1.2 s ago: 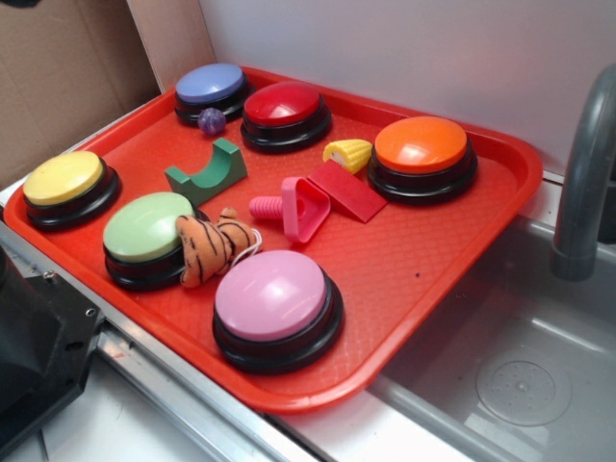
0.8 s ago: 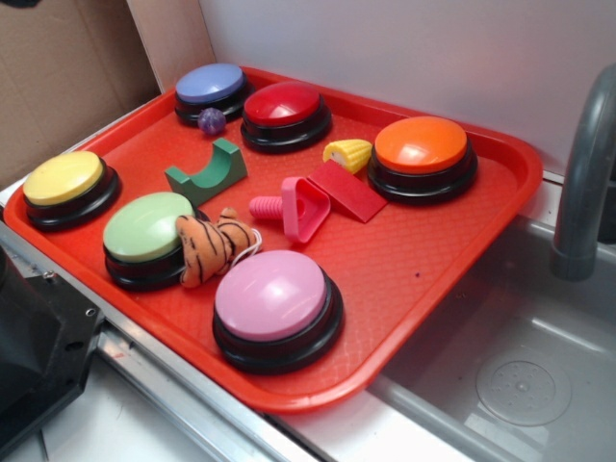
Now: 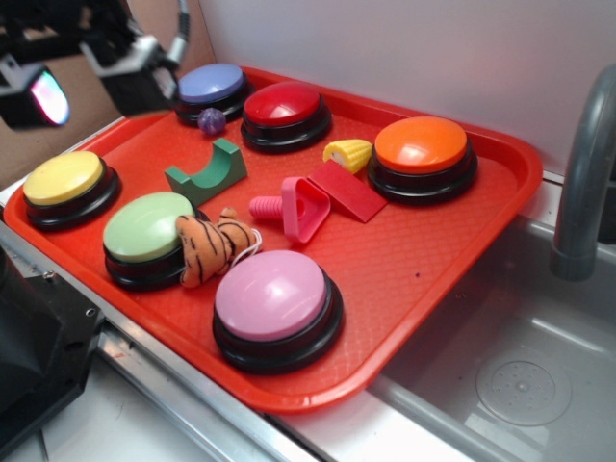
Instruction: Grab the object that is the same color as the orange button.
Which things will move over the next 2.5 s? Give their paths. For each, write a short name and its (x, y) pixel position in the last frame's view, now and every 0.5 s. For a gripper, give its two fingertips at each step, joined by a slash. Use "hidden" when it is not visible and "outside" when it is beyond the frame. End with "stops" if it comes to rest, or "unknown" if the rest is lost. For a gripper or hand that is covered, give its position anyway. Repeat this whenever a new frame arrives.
robot's right gripper: (73, 126)/(159, 111) (136, 219)/(223, 188) (161, 265)/(241, 231) (177, 276)/(253, 241) (189, 279)/(256, 250) (199, 259)/(243, 242)

